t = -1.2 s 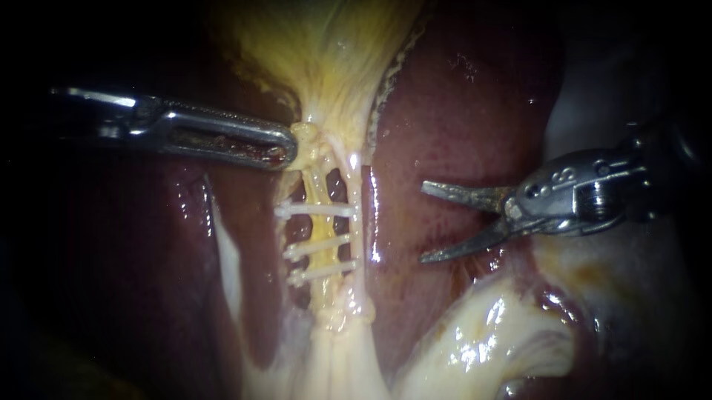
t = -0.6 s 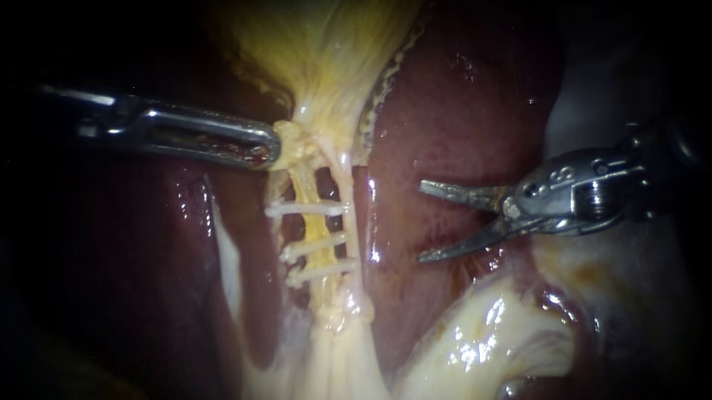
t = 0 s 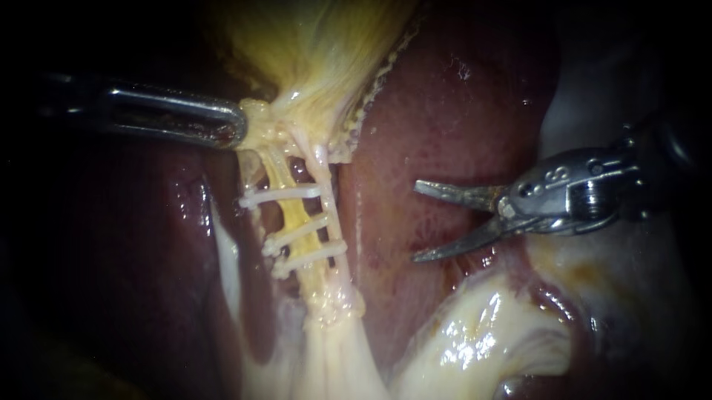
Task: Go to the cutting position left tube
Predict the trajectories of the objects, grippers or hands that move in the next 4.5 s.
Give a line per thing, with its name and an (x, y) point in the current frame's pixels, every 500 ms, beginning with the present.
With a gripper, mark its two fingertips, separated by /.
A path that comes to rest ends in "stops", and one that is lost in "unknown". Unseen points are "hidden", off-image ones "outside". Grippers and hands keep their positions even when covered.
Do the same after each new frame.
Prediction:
yellow duct with white clips: (299, 226) (299, 226) (299, 226) (298, 227) (298, 227) (289, 228) (273, 228) (268, 226) (266, 224) (264, 222)
right gripper: (415, 186)/(413, 258) (361, 198)/(358, 267) (330, 202)/(323, 266) (314, 200)/(302, 257) (302, 201)/(285, 250) (280, 205)/(262, 254) (245, 205)/(228, 258) (225, 202)/(217, 253) (210, 199)/(212, 246) (196, 196)/(207, 239)

